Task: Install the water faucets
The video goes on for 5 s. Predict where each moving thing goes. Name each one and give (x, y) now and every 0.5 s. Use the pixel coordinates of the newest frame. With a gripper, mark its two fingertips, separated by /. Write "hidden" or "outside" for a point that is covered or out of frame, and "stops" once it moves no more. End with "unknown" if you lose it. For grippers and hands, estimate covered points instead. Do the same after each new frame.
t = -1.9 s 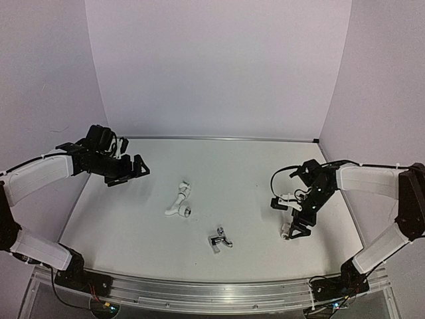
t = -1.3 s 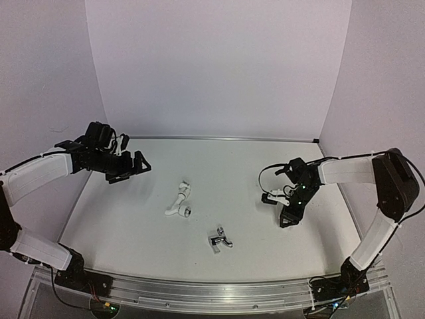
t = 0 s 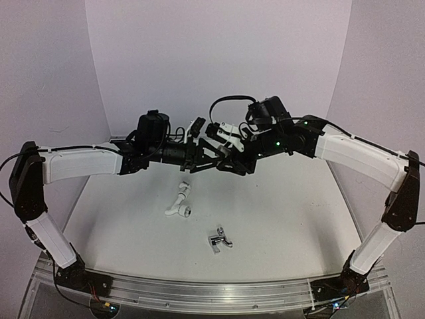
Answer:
white pipe elbow fitting: (224, 154) (224, 155) (222, 158) (219, 170) (217, 176) (220, 181) (223, 186) (223, 188) (238, 178) (275, 177) (283, 185)
robot's left gripper: (217, 163)/(224, 157) (224, 163)/(229, 159) (227, 165)/(231, 161) (224, 179)/(225, 177) (221, 182)/(216, 179) (226, 186)/(219, 183) (229, 189)/(222, 186) (231, 192)/(220, 187) (195, 152)/(194, 148) (163, 157)/(184, 155) (159, 161)/(182, 159)
robot's right gripper: (218, 168)/(223, 152) (219, 167)/(225, 151) (218, 169)/(225, 148) (233, 181)/(235, 148) (236, 192)/(225, 154) (223, 196)/(210, 160) (227, 202)/(213, 171) (226, 199)/(216, 178) (238, 190)/(234, 174) (283, 187)/(287, 178) (284, 190)/(288, 181)

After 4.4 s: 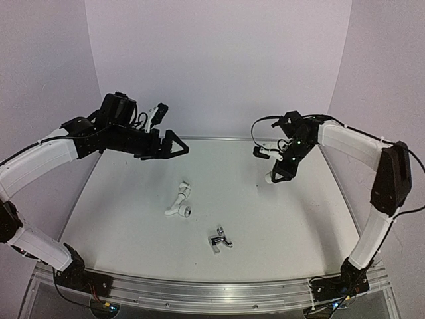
white pipe elbow fitting: (274, 176) (283, 185) stops
chrome faucet: (220, 240) (220, 240) (220, 240) (220, 240) (220, 240) (220, 240) (220, 240) (218, 233) (216, 150) (207, 136) (193, 138)
robot's left gripper: (168, 153)/(188, 151) (159, 160)/(182, 159) (160, 163)/(183, 162) (171, 180)/(191, 183) (166, 174)/(185, 175) (156, 167)/(174, 165) (148, 162)/(166, 159) (146, 165)/(166, 161) (146, 163)/(162, 160) (176, 163)/(188, 165) (185, 159)/(194, 160)
robot's right gripper: (273, 181)/(277, 171) (284, 189)/(288, 181) (282, 189)/(288, 177) (269, 165)/(278, 149) (237, 223)/(234, 206) (216, 240)/(209, 226) (220, 245)/(215, 234) (218, 240)/(216, 234) (214, 156)/(218, 152) (204, 138)/(209, 137) (187, 144)/(193, 143)

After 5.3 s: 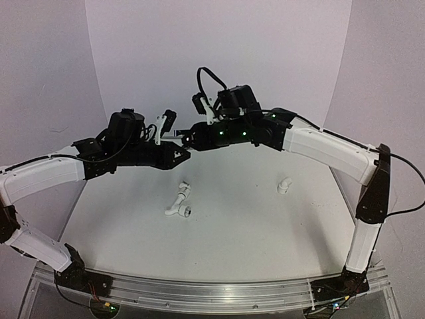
chrome faucet: (185, 140) (182, 142) (186, 143) (185, 142) (183, 138) (185, 140) (186, 142) (183, 146) (181, 148) (181, 148) (186, 151)
robot's right gripper: (185, 141)/(191, 140) (180, 141)/(197, 137) (209, 128)/(214, 120) (208, 153)/(204, 146) (203, 154)/(202, 150) (202, 153)/(201, 149) (201, 151)/(201, 150) (200, 154)/(199, 152) (198, 156)/(198, 154) (198, 156)/(198, 155) (198, 158)/(197, 150)

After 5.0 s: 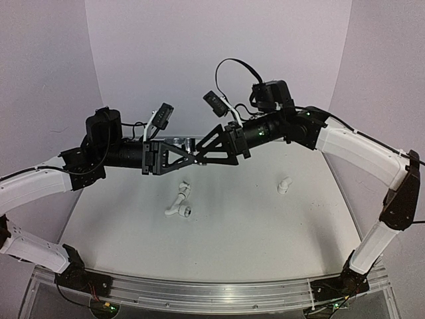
white pipe elbow fitting: (284, 185) (284, 185) (284, 185) (284, 185) (284, 185) (284, 185) (275, 147) (255, 138) (236, 134) (226, 122) (214, 126)
chrome faucet: (186, 152) (190, 157) (192, 168) (193, 171) (193, 170) (193, 168) (194, 155) (189, 136) (183, 119) (181, 110) (182, 112)
robot's left gripper: (194, 157)/(194, 158) (188, 162)/(189, 162) (196, 178)/(197, 178) (196, 179)/(197, 179) (196, 177)/(198, 178) (196, 176)/(198, 176) (197, 166)/(198, 165) (197, 134)/(197, 131) (187, 119)/(186, 116) (187, 114)/(185, 111) (191, 116)/(189, 113)
robot's right gripper: (198, 158)/(198, 149) (233, 162)/(241, 137) (283, 186)/(279, 163) (290, 185)/(281, 166) (288, 192)/(280, 178) (287, 188)/(283, 182) (273, 163)/(271, 156) (259, 133)/(257, 122) (236, 140)/(236, 125) (222, 130)/(224, 114) (212, 134)/(214, 119)

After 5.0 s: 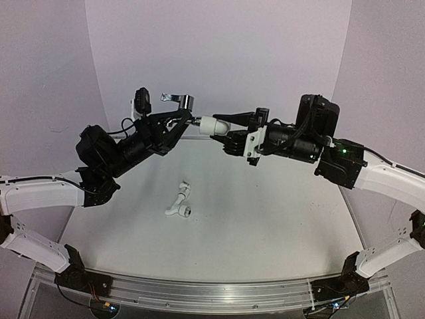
white pipe elbow fitting: (214, 126) (212, 123) (211, 119) (209, 116) (204, 119) (199, 128) (199, 130) (215, 140) (224, 148) (218, 137) (217, 138)
chrome faucet: (182, 112) (181, 108) (179, 104) (178, 99) (172, 95) (166, 99) (164, 102) (172, 111) (180, 126) (184, 132) (185, 132)
robot's left gripper: (191, 116)/(189, 113) (190, 115)/(189, 112) (192, 115)/(190, 112) (191, 108)/(189, 106) (185, 101)/(183, 101) (180, 112)/(177, 118) (177, 109)/(175, 115) (185, 123)/(186, 121) (184, 134)/(185, 129) (192, 140)/(192, 134) (189, 141)/(189, 135)
robot's right gripper: (212, 134)/(214, 119) (209, 130)/(212, 115) (209, 130)/(212, 115) (206, 125)/(211, 111) (200, 119)/(203, 113) (197, 131)/(195, 130) (197, 130)/(195, 128) (225, 133)/(228, 116) (219, 157)/(218, 149) (216, 141)/(217, 134) (216, 143)/(217, 136)

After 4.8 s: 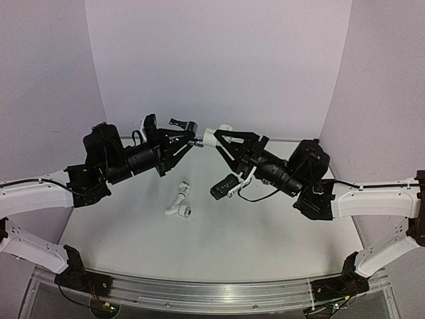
white pipe elbow fitting: (218, 136) (216, 141) (214, 142) (213, 142) (214, 144) (215, 139) (215, 134) (214, 132) (212, 129) (211, 130) (210, 132)
chrome faucet: (186, 133) (184, 131) (184, 131) (184, 131) (186, 132) (186, 126) (187, 118) (187, 112) (188, 108) (188, 105) (187, 102)
robot's left gripper: (193, 141)/(193, 135) (188, 137)/(188, 131) (192, 139)/(192, 133) (192, 139)/(192, 133) (193, 141)/(194, 136) (195, 134)/(195, 129) (196, 126)/(196, 122) (197, 122)/(197, 118) (197, 117)/(197, 114) (198, 115)/(197, 114) (195, 112)/(194, 112)
robot's right gripper: (215, 141)/(217, 134) (215, 145)/(215, 138) (212, 147)/(213, 140) (211, 147)/(212, 140) (211, 149)/(212, 143) (213, 144)/(213, 137) (212, 139)/(215, 130) (211, 138)/(215, 125) (209, 136)/(216, 123) (206, 135)/(214, 127) (208, 128)/(212, 128)

